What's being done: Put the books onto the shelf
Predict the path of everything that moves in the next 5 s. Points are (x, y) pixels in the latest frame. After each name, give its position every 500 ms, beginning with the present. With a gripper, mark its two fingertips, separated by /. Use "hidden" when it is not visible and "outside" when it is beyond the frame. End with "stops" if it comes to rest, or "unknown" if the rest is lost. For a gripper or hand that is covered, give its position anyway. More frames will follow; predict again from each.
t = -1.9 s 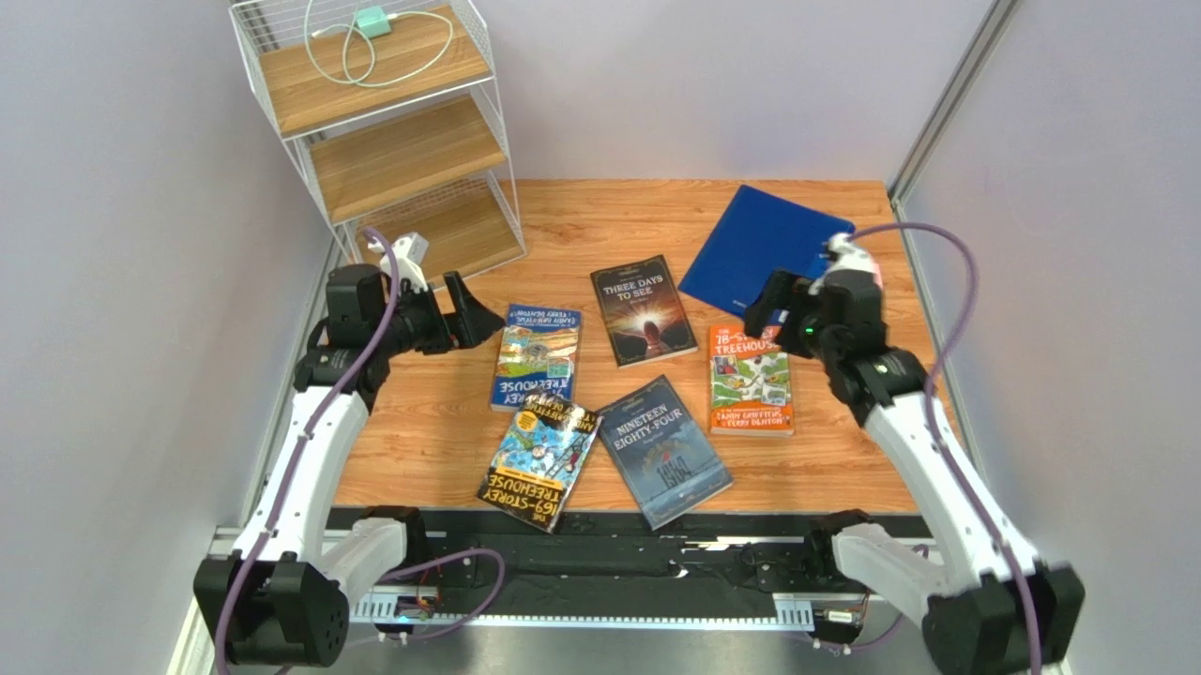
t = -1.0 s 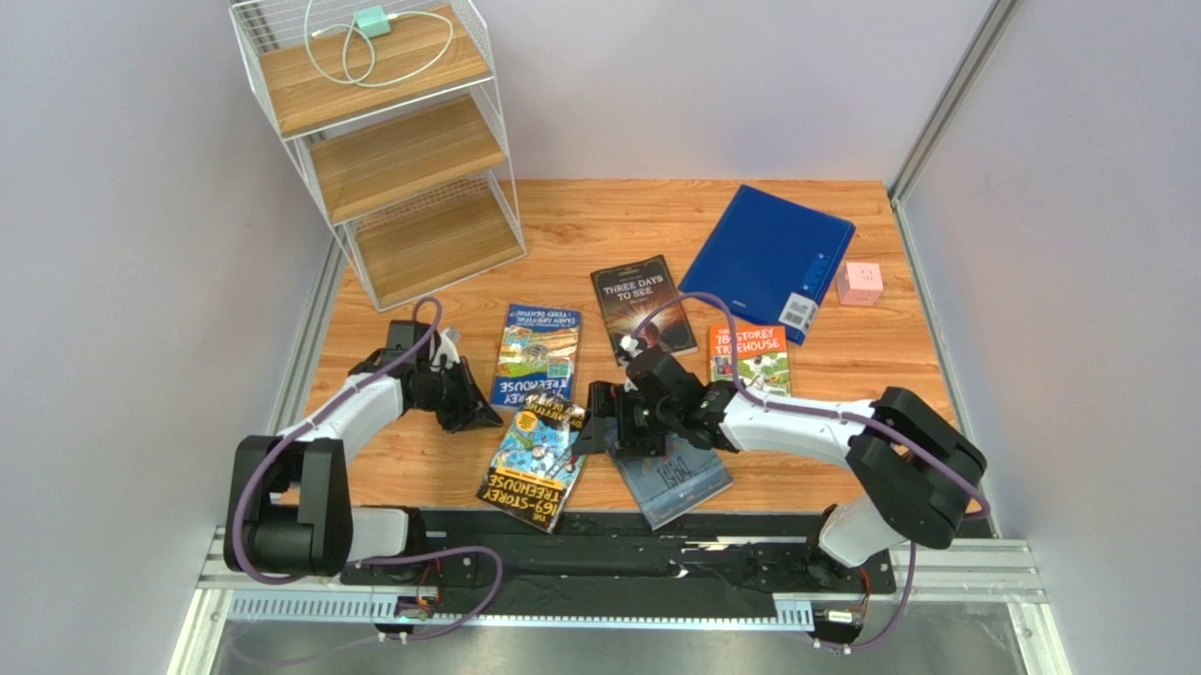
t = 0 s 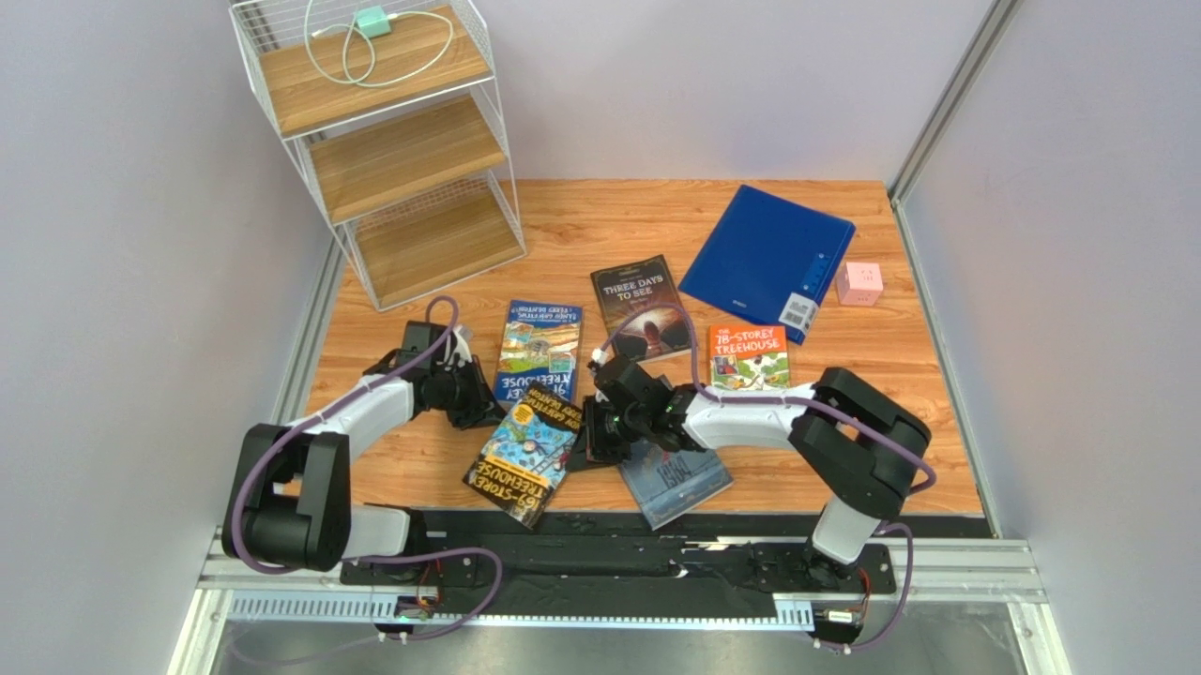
black and yellow 169-Storey Treehouse book: (525, 456) (546, 459) (546, 459) (544, 461) (544, 461) (546, 455) (550, 440) (587, 368) (593, 360) (631, 310) (663, 297)
robot's left gripper: (510, 421)/(510, 421) (520, 427)/(520, 427) (501, 407)/(501, 407) (517, 466)/(517, 466) (520, 473)/(520, 473) (520, 473)/(520, 473) (506, 440)/(531, 438) (504, 413)/(538, 410) (536, 408)/(581, 399) (555, 380)/(595, 367) (612, 324)/(637, 314)
robot's right gripper: (568, 464)/(568, 464) (573, 387)/(601, 385) (582, 397)/(618, 390) (566, 401)/(597, 396) (583, 391)/(615, 391) (561, 415)/(583, 411) (572, 410)/(574, 410) (624, 348)/(626, 349) (628, 355)/(630, 357) (665, 321)/(665, 324) (690, 313)/(691, 316)

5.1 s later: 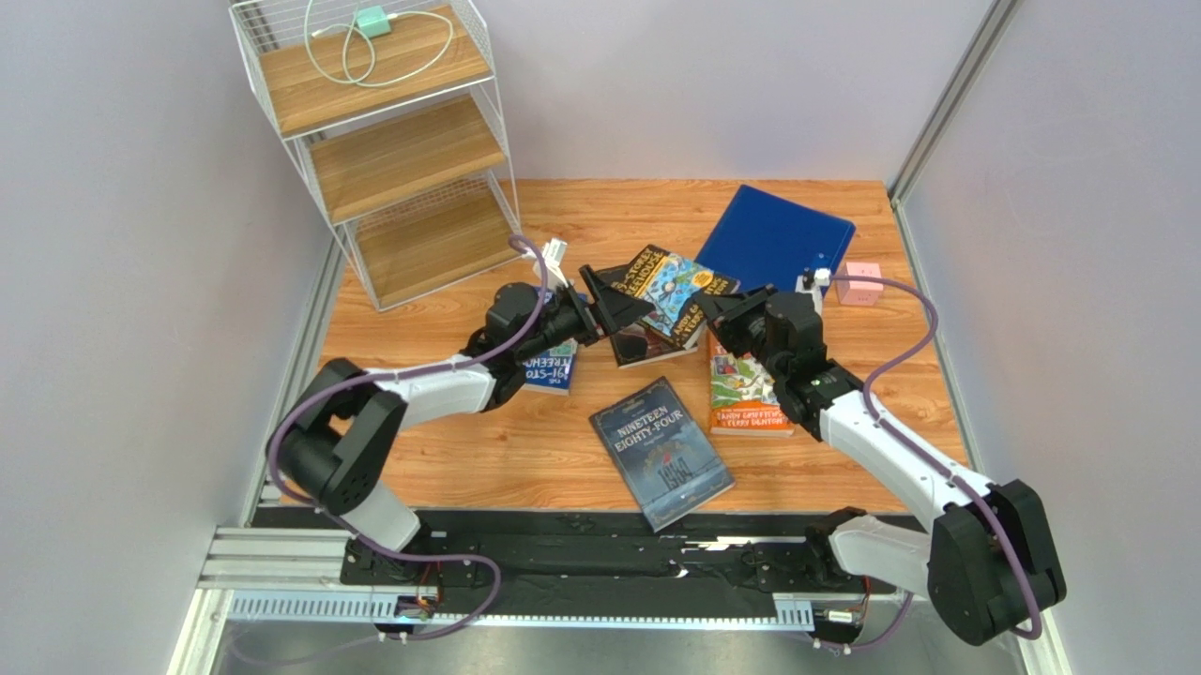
black and yellow 169-Storey Treehouse book: (672, 294) (659, 268) (668, 230) (659, 231) (676, 280) (699, 287) (717, 279) (716, 246) (695, 241) (684, 223) (651, 229)
robot's left gripper: (633, 317)/(654, 306) (645, 309)/(661, 299) (670, 265)/(672, 264) (647, 272)/(650, 273) (655, 314)/(655, 315) (688, 337)/(687, 339) (637, 320)/(656, 335) (611, 302)/(635, 309) (635, 282)/(643, 288) (642, 267)/(644, 268) (656, 280)/(658, 281)
robot's right gripper: (697, 303)/(698, 306) (690, 280)/(692, 283) (689, 269)/(710, 294) (729, 273)/(769, 282) (714, 292)/(744, 281) (708, 294)/(729, 282) (718, 263)/(721, 263) (707, 232)/(709, 233) (693, 229)/(695, 230) (689, 202)/(691, 203) (653, 215)/(655, 216)

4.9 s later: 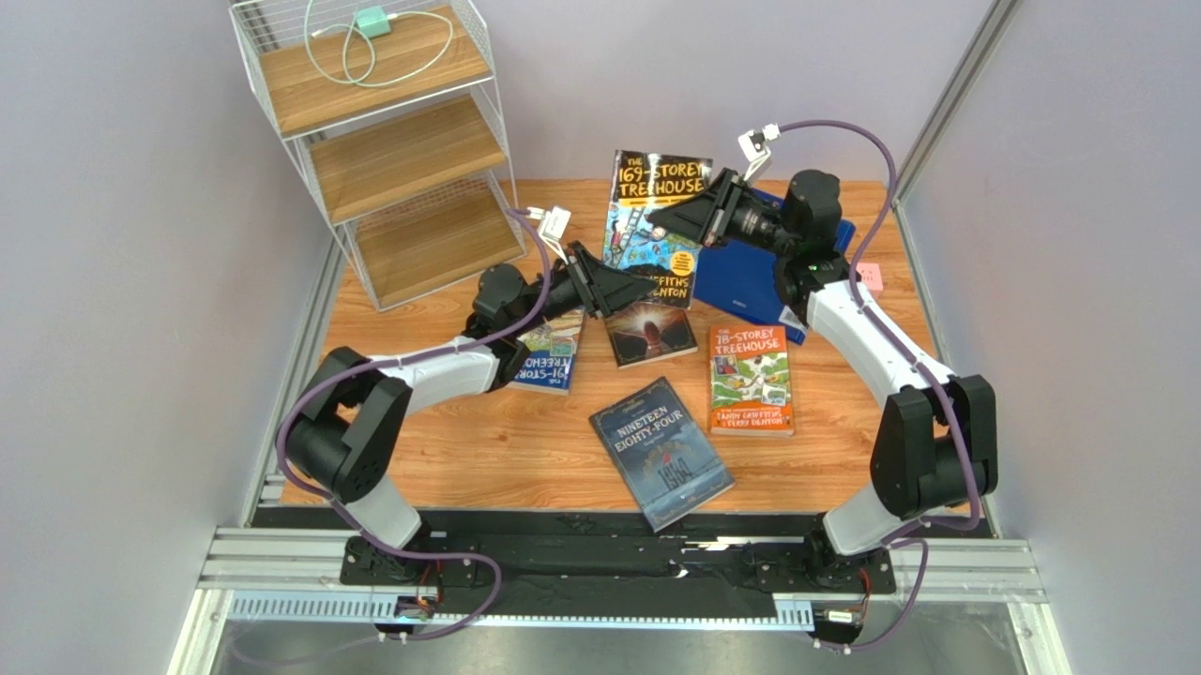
black and yellow 169-Storey Treehouse book: (655, 229) (635, 232) (518, 200) (469, 194) (464, 166) (463, 149) (459, 136) (458, 143) stops
robot's left gripper: (653, 279)/(658, 282) (648, 278)/(650, 279) (519, 249)/(522, 247) (481, 247)/(483, 243) (484, 205)/(485, 201) (478, 183)/(479, 178) (475, 160)/(476, 155) (472, 181)/(478, 159) (465, 203)/(472, 180) (457, 201)/(466, 178) (460, 205)/(461, 204)
robot's right gripper: (653, 215)/(655, 216) (651, 213)/(659, 216) (675, 253)/(697, 256) (680, 268)/(706, 273) (681, 279)/(708, 282) (682, 281)/(710, 284) (682, 291)/(709, 295) (681, 307)/(707, 311) (672, 289)/(696, 292) (670, 298)/(694, 300) (670, 299)/(693, 302)

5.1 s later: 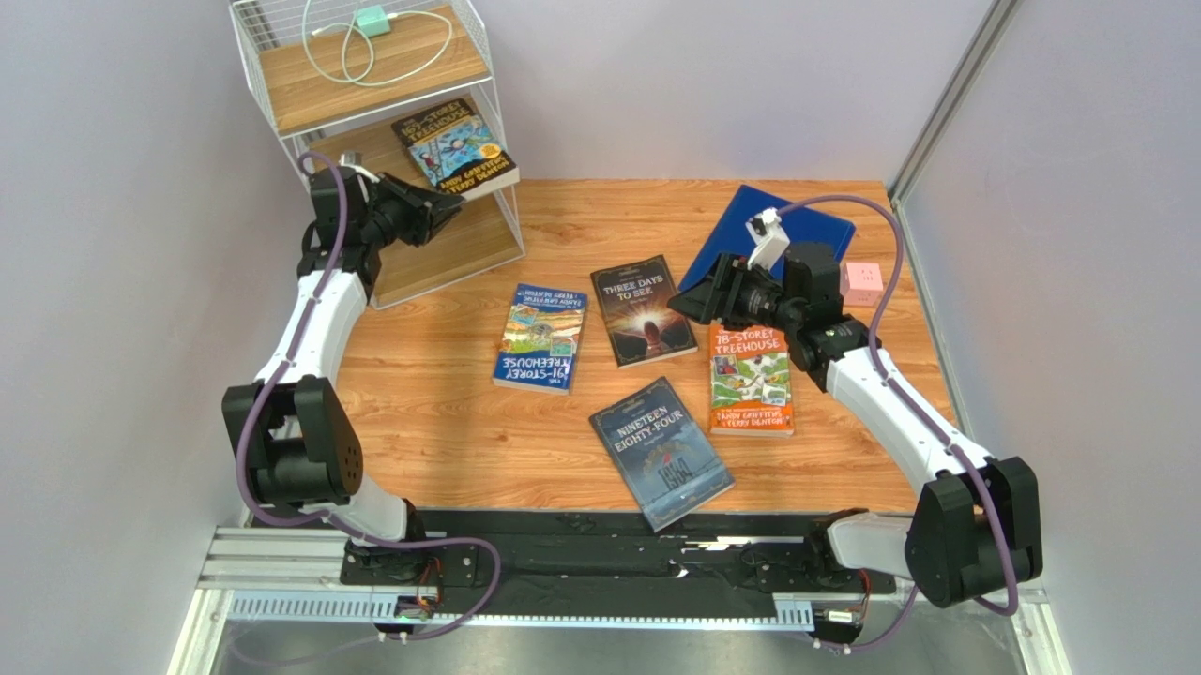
grey-blue Nineteen Eighty-Four book: (661, 452) (661, 452) (661, 452) (661, 452) (661, 452) (667, 447) (672, 442) (669, 435) (650, 396) (628, 290) (621, 266)
robot's left gripper: (458, 202)/(459, 200) (443, 203)/(447, 191) (433, 210)/(444, 183) (428, 222)/(446, 202) (536, 391)/(536, 391) (596, 457)/(596, 457) (628, 459)/(628, 459) (625, 438)/(625, 438) (580, 376)/(621, 373) (540, 347)/(578, 346) (546, 327)/(579, 327)
robot's right gripper: (670, 302)/(693, 304) (669, 308)/(692, 310) (668, 315)/(691, 318) (667, 320)/(690, 323) (679, 373)/(708, 378) (672, 430)/(699, 433) (673, 419)/(693, 421) (662, 433)/(670, 435) (648, 386)/(652, 387) (624, 280)/(628, 281) (615, 262)/(617, 263)

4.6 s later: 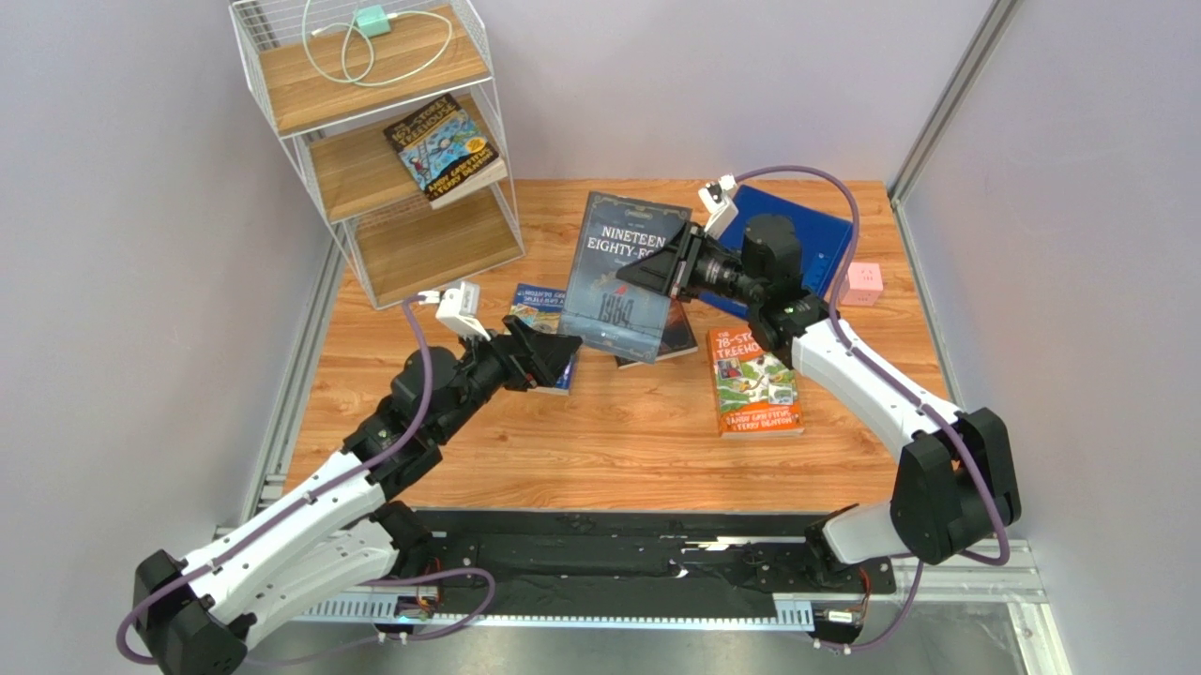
black and yellow 169-Storey Treehouse book: (445, 148) (445, 148) (445, 148) (445, 148) (445, 148) (438, 145) (421, 139) stops
grey-blue Nineteen Eighty-Four book: (625, 276) (619, 263) (618, 263) (572, 261) (497, 250) (486, 222) (455, 194) (470, 198) (450, 191) (429, 180) (413, 166)
robot's left gripper: (542, 337)/(578, 336) (550, 324)/(581, 325) (587, 309)/(590, 309) (553, 298)/(555, 297) (483, 290)/(484, 288) (483, 268)/(484, 266) (448, 238)/(448, 235) (458, 241)/(457, 239) (453, 229)/(450, 226) (420, 225)/(417, 222) (399, 199)/(396, 196)
robot's right gripper: (621, 272)/(624, 273) (614, 258)/(615, 259) (607, 259)/(609, 259) (618, 263)/(641, 264) (625, 290)/(650, 290) (624, 296)/(650, 297) (625, 302)/(652, 303) (623, 304)/(649, 306) (622, 306)/(649, 308) (623, 314)/(650, 317) (623, 322)/(650, 324)

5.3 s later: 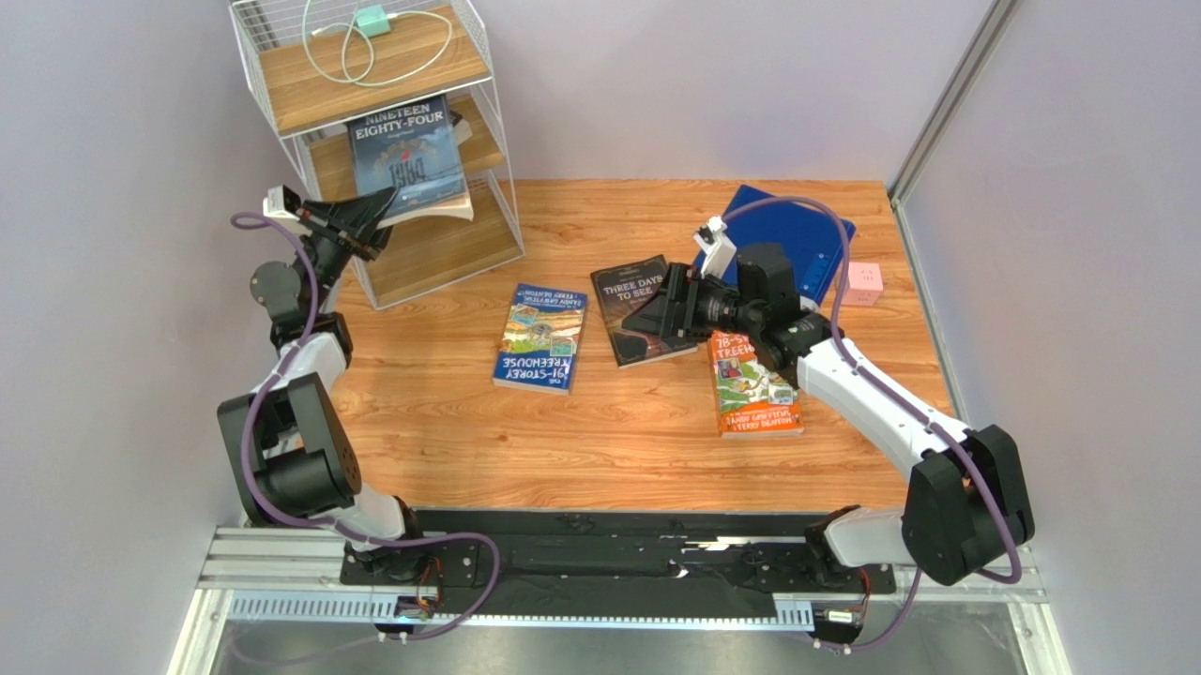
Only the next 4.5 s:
black and yellow 169-Storey Treehouse book: (413, 129) (413, 129) (413, 128) (413, 128) (415, 125) (423, 121) (429, 118) (434, 118) (439, 119) (444, 123)
grey-blue Nineteen Eighty-Four book: (409, 159) (413, 169) (393, 147) (385, 130) (400, 123) (412, 118) (419, 122) (424, 130) (431, 135) (437, 141)
white wire shelf with wooden boards: (390, 150) (390, 150) (390, 150) (390, 150) (392, 147) (400, 139) (407, 135) (413, 135) (419, 137) (424, 141)
mint green charger with cable: (375, 41) (375, 41) (375, 41) (375, 41) (379, 38) (389, 29) (398, 24) (404, 23) (408, 25) (412, 30)
robot's left gripper: (397, 191)/(393, 188) (400, 206)/(397, 203) (381, 178)/(378, 174) (371, 146)/(368, 142) (391, 137)/(389, 133) (408, 123)/(407, 119) (422, 142)/(415, 123) (431, 167)/(429, 140) (438, 192)/(440, 165) (437, 217)/(446, 192)
robot's right gripper: (623, 323)/(649, 325) (620, 326)/(646, 328) (621, 333)/(646, 335) (619, 334)/(643, 337) (618, 336)/(643, 339) (618, 339)/(642, 341) (618, 344)/(642, 346) stops

